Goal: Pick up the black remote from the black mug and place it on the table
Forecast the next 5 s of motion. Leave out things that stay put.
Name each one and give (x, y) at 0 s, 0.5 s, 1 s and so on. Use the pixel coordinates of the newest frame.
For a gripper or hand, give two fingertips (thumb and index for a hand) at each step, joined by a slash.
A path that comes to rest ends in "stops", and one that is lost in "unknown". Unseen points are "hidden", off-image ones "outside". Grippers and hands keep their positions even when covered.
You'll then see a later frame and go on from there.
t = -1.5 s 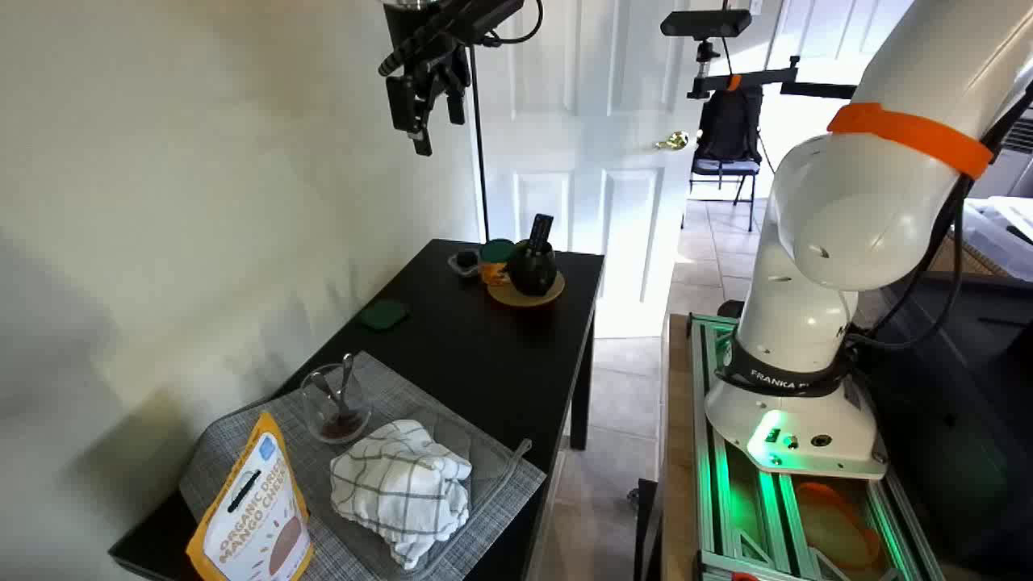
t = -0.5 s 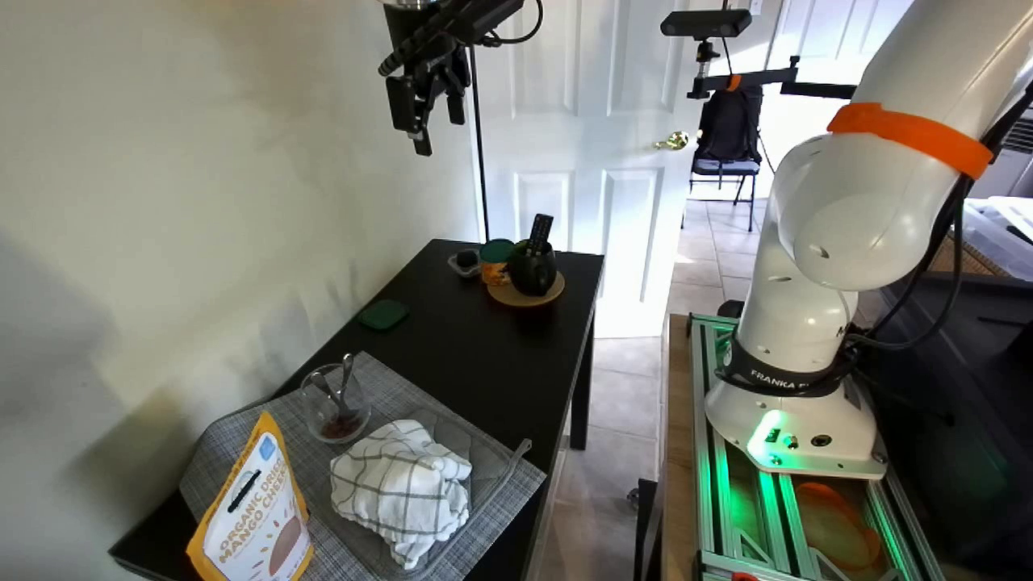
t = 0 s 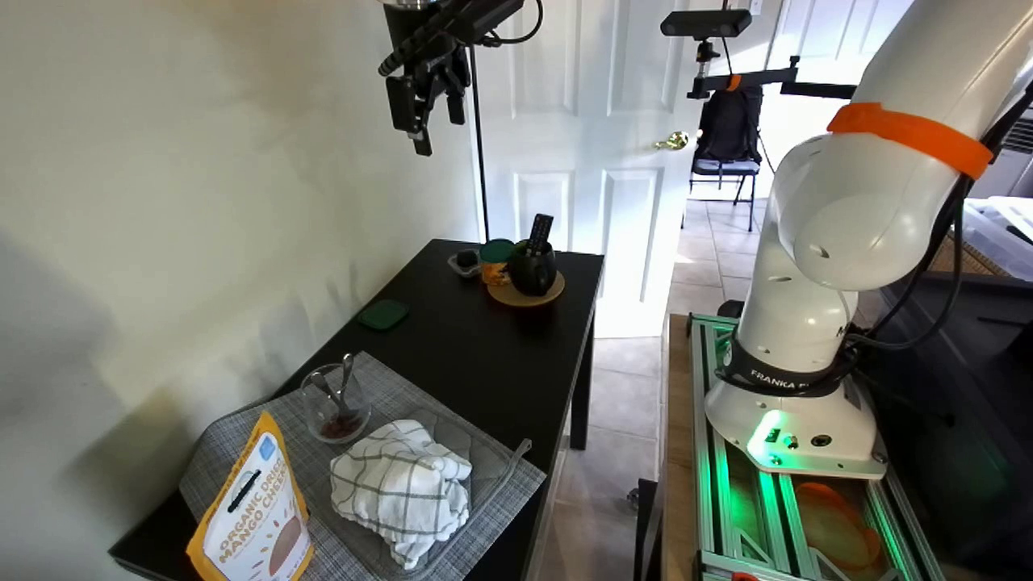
gripper: (457, 123)/(427, 152) (457, 123)/(427, 152) (457, 123)/(427, 152) (457, 123)/(427, 152) (461, 124)/(431, 153) (502, 154)/(477, 182) (547, 197)/(520, 220) (578, 206)/(550, 225) (595, 196)/(569, 211) (592, 193)/(565, 207) (580, 192)/(557, 204)

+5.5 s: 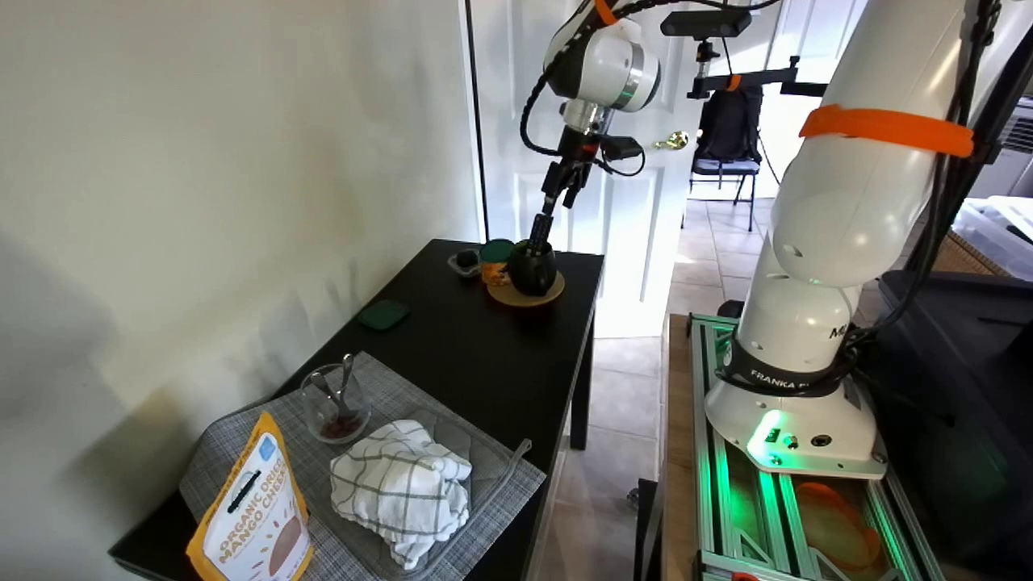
black remote: (536, 250) (536, 250) (536, 250) (536, 250) (536, 244) (542, 219) (547, 185) (525, 206) (529, 216) (554, 198) (567, 186)
black mug: (533, 270) (533, 270) (533, 270) (533, 270) (533, 269) (536, 267) (540, 271) (515, 302) (513, 312) stops
hand on the right: outside outside outside outside outside outside outside outside outside (1009, 205)/(1009, 220) (983, 207)/(980, 224)
gripper: (565, 208)/(548, 215) (570, 219)/(552, 224) (566, 221)/(546, 225) (555, 227)/(540, 229) (540, 228)/(533, 229) (552, 197)/(546, 201) (551, 157)/(544, 160) (531, 180)/(524, 183) (534, 195)/(526, 196) (567, 185)/(559, 183) (579, 168)/(574, 165)

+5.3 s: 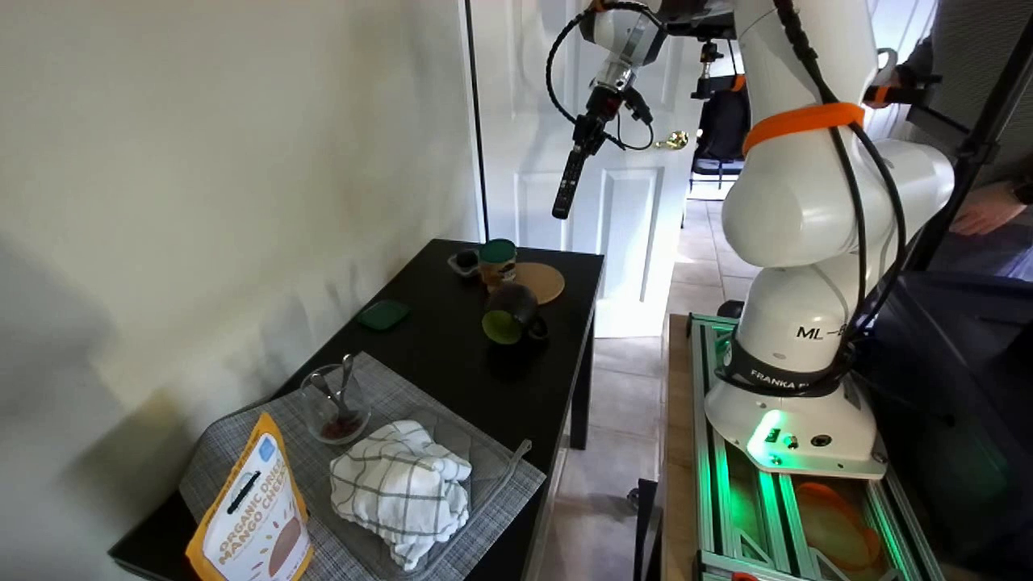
black remote: (570, 181) (570, 181) (570, 181) (559, 177) (537, 171) (506, 165) (485, 164) (465, 179) (430, 217) (423, 253) (426, 289)
gripper: (579, 167)/(575, 164) (577, 166)/(574, 163) (578, 166)/(574, 163) (572, 165)/(568, 162) (549, 153)/(545, 149) (519, 148)/(516, 144) (485, 150)/(481, 145) (480, 153)/(477, 148) (432, 197)/(427, 192) (436, 241)/(429, 238) (441, 268)/(433, 266)

